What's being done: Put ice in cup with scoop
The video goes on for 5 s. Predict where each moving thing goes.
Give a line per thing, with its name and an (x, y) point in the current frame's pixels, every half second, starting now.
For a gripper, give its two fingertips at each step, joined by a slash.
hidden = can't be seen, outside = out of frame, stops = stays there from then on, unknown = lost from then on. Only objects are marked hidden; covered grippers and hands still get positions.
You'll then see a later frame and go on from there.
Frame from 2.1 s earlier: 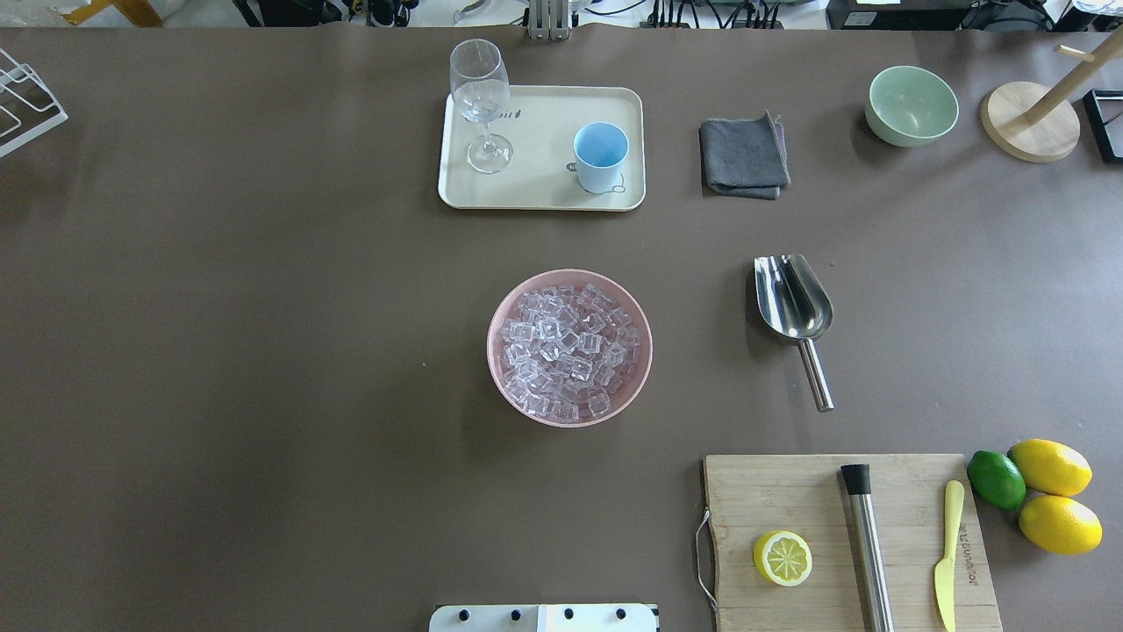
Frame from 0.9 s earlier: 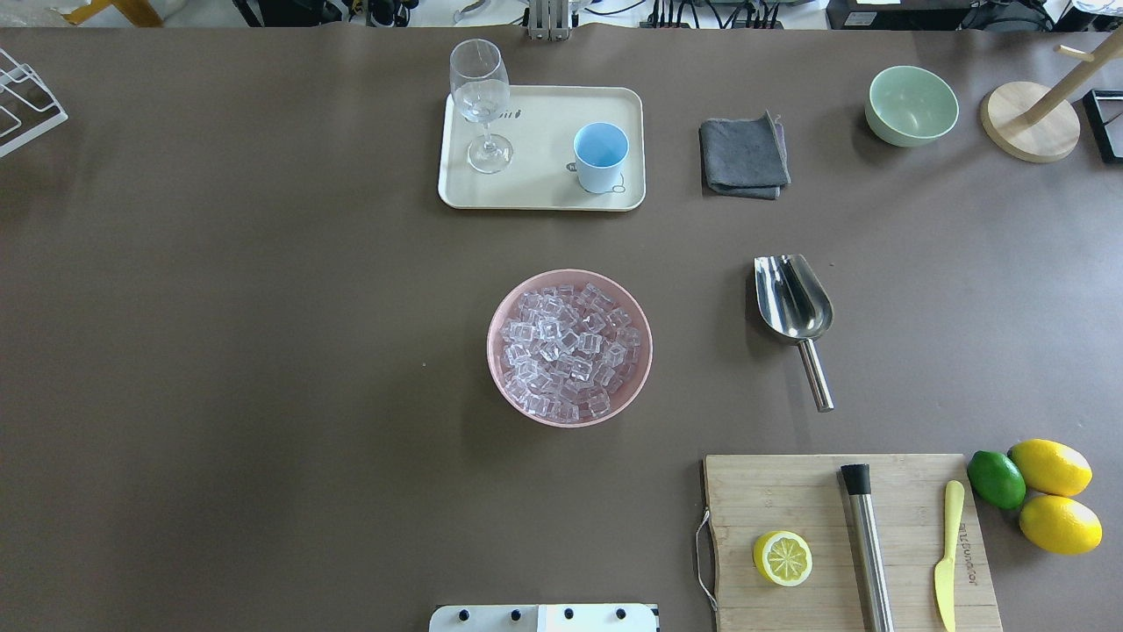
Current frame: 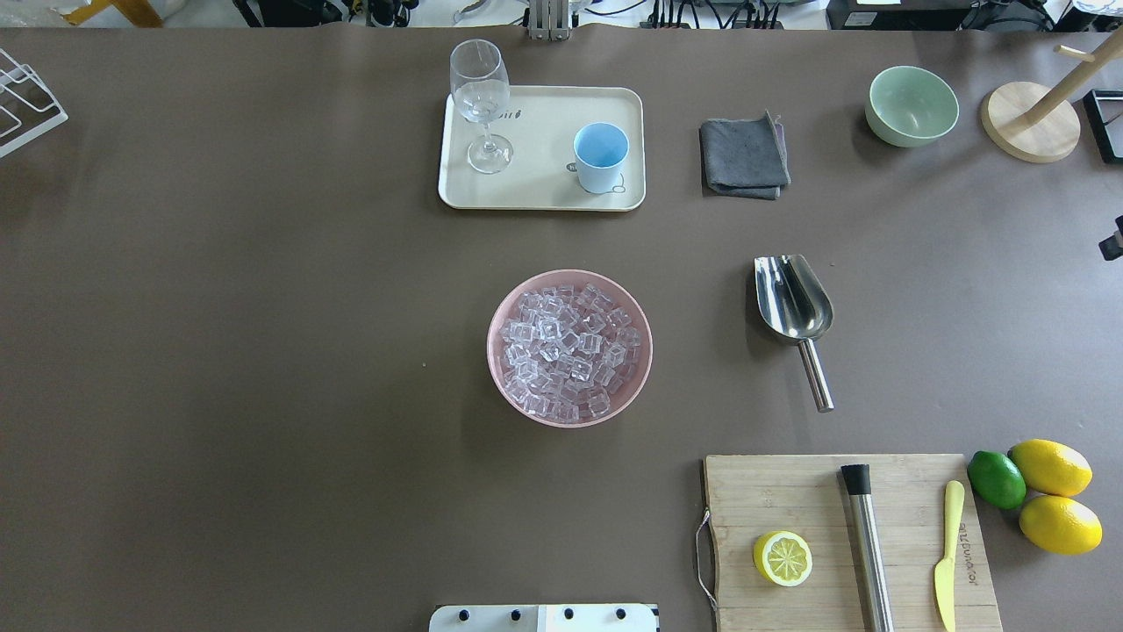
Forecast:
metal ice scoop: (797, 316) (797, 316) (797, 316) (797, 316) (797, 316) (797, 316) (797, 316) (799, 315) (816, 293) (853, 236) (880, 228)
robot's left gripper: outside (24, 203)/(70, 243) (118, 228)/(152, 277) (211, 213)/(235, 266) (260, 220)/(281, 274) (315, 246)/(333, 305) (366, 266)/(373, 329) (406, 282)/(409, 343) (420, 279)/(422, 342) (424, 274)/(425, 337) (434, 277)/(435, 341)
robot's right gripper: (1108, 254)/outside (975, 279)/(1044, 276) (856, 343)/(925, 340) (801, 386)/(866, 384) (785, 395)/(847, 394) (779, 394)/(841, 393) (785, 396)/(842, 395) (804, 398)/(819, 398) (808, 399)/(823, 398) (874, 340)/(890, 335) (941, 306)/(955, 296)

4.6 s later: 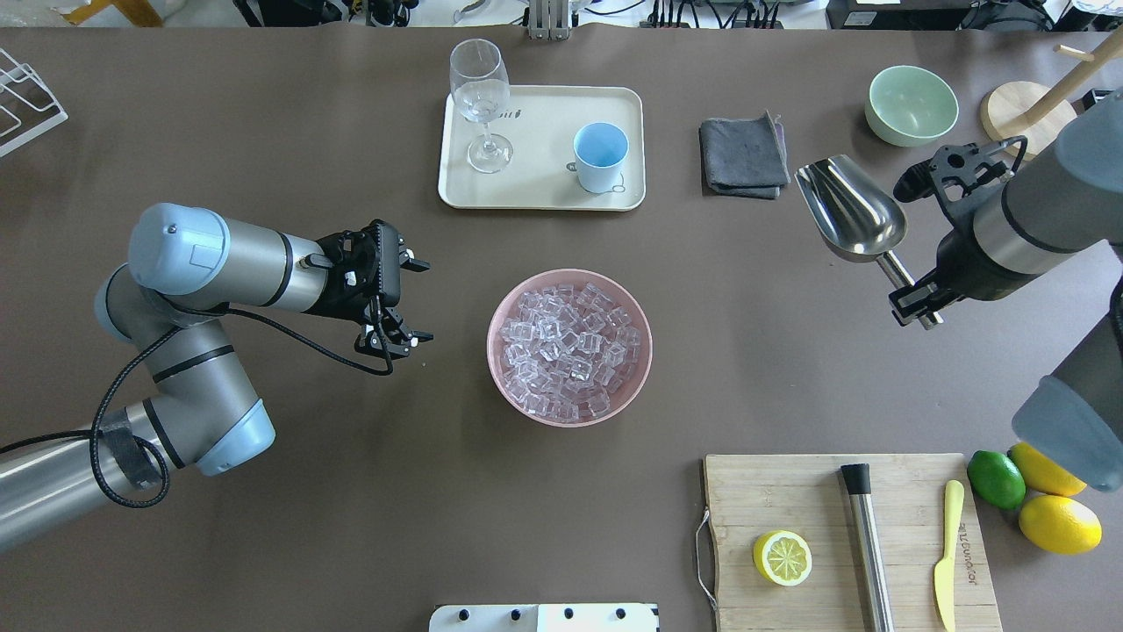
metal ice scoop: (862, 223) (885, 230) (908, 236) (881, 258) (765, 307) hidden hidden hidden hidden hidden hidden
robot's left gripper: (426, 273)/(427, 337) (437, 281)/(436, 345) (451, 292)/(448, 356) (467, 312)/(463, 375) (473, 320)/(468, 383) stops
robot's right gripper: (898, 320)/(913, 314) (948, 309)/(961, 298) (1009, 309)/(1020, 296) (1007, 303)/(1014, 286) (880, 341)/(883, 322) (825, 369)/(831, 350) (781, 372)/(789, 355) (754, 386)/(763, 369) (741, 408)/(751, 391) (727, 409)/(737, 393) (711, 406)/(720, 391)

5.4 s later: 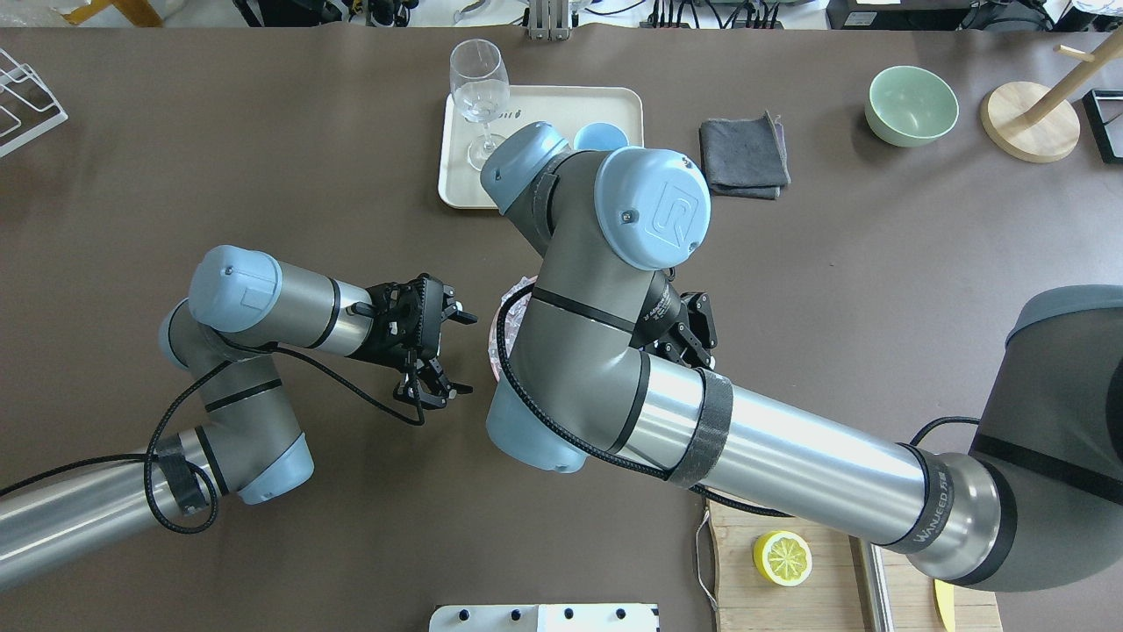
metal ice scoop: hidden hidden (615, 366) (627, 371) (635, 374) (635, 375) (636, 373) (637, 359) (641, 340) (664, 280) (685, 228)
cluster of clear ice cubes: hidden hidden (571, 360) (577, 364) (580, 367) (579, 369) (579, 368) (586, 353) (596, 334) (625, 267) (650, 210)
robot's right gripper: (706, 407)/(714, 392) (724, 406)/(730, 391) (734, 406)/(739, 390) (735, 406)/(739, 390) (738, 409)/(741, 392) (737, 409)/(740, 393) (734, 411)/(736, 395) (728, 412)/(730, 395) (747, 388)/(750, 372) (756, 357)/(762, 342) (761, 312)/(773, 302)

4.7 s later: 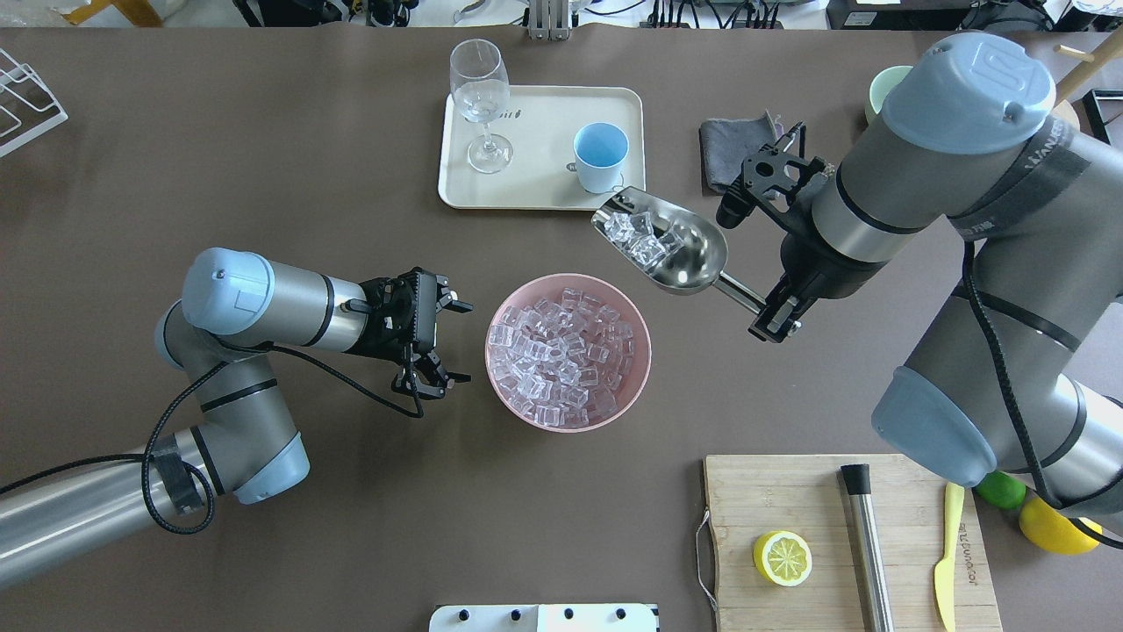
metal ice scoop: (676, 251) (693, 207) (668, 170) (636, 156) (627, 163) hidden hidden hidden (698, 196) (784, 229) (809, 273)
cluster of clear ice cubes: (639, 235) (661, 186) (646, 157) (619, 146) (608, 151) hidden hidden hidden (598, 153) stops
robot's left gripper: (468, 314)/(464, 377) (467, 312)/(464, 375) (465, 305)/(464, 369) (465, 301)/(464, 364) (465, 302)/(465, 365) (465, 302)/(464, 365) (465, 302)/(464, 365) (465, 301)/(464, 364) (465, 301)/(465, 364) (464, 296)/(463, 360) (437, 276)/(438, 341)
robot's right gripper: (756, 336)/(764, 323) (756, 291)/(769, 282) (713, 259)/(728, 252) (665, 233)/(681, 228) (654, 243)/(670, 240) (645, 251)/(662, 249) (634, 249)/(651, 247) (641, 250)/(659, 248) (719, 284)/(737, 282) (794, 327)/(813, 327) (808, 364)/(826, 364)

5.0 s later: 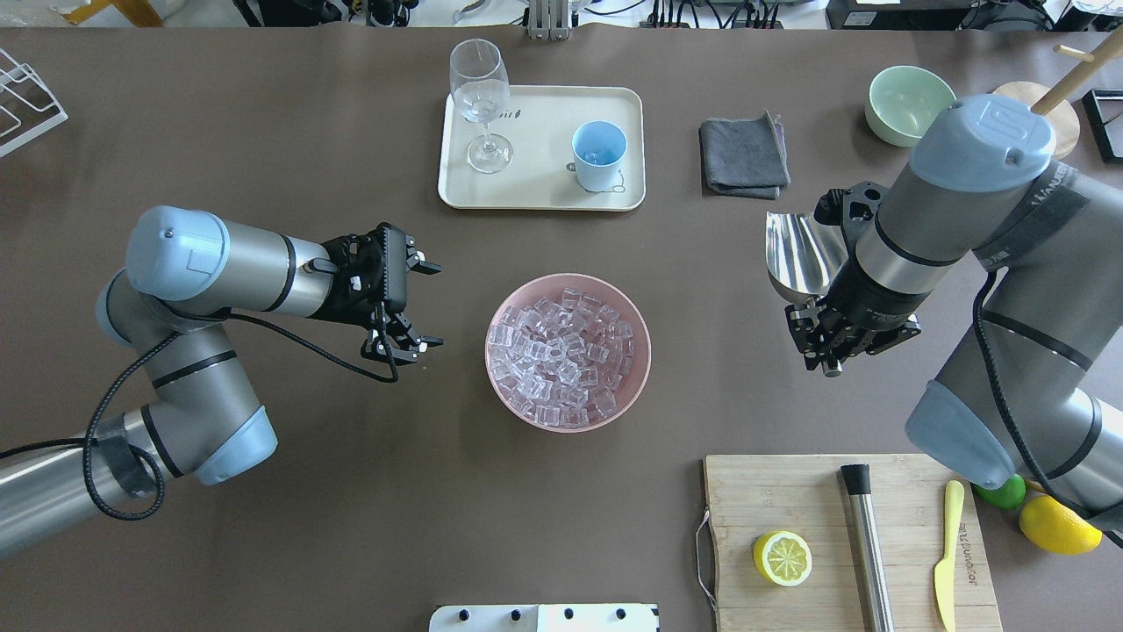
metal ice scoop: (809, 274) (801, 298) (802, 315) (809, 325) stops
robot's left gripper: (437, 275)/(437, 341) (352, 241)/(361, 308) (232, 204)/(251, 266) (63, 170)/(99, 225) outside outside outside outside outside outside outside
robot's right gripper: (808, 364)/(826, 365) (807, 389)/(823, 389) (807, 398)/(823, 398) (815, 413)/(831, 412) (815, 416)/(831, 416) (801, 415)/(840, 414) (788, 406)/(856, 405) (817, 365)/(883, 353) (859, 342)/(925, 324) (899, 326)/(966, 308) (970, 312)/(1039, 294)

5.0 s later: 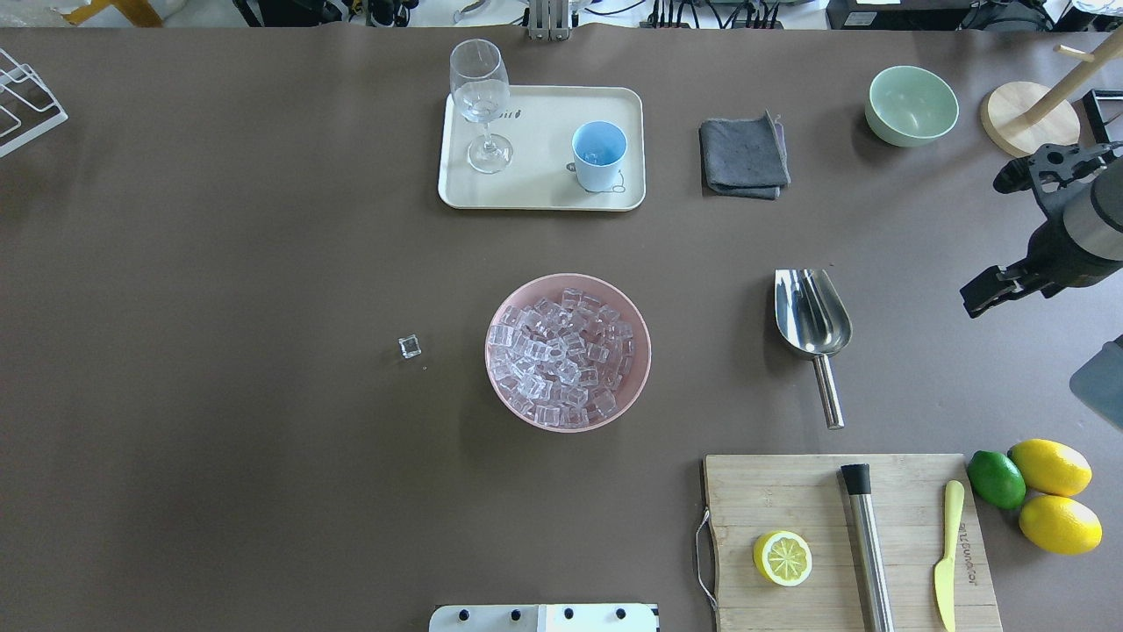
robot's right gripper: (971, 312)/(1040, 294) (1084, 304)/outside outside outside outside outside stops

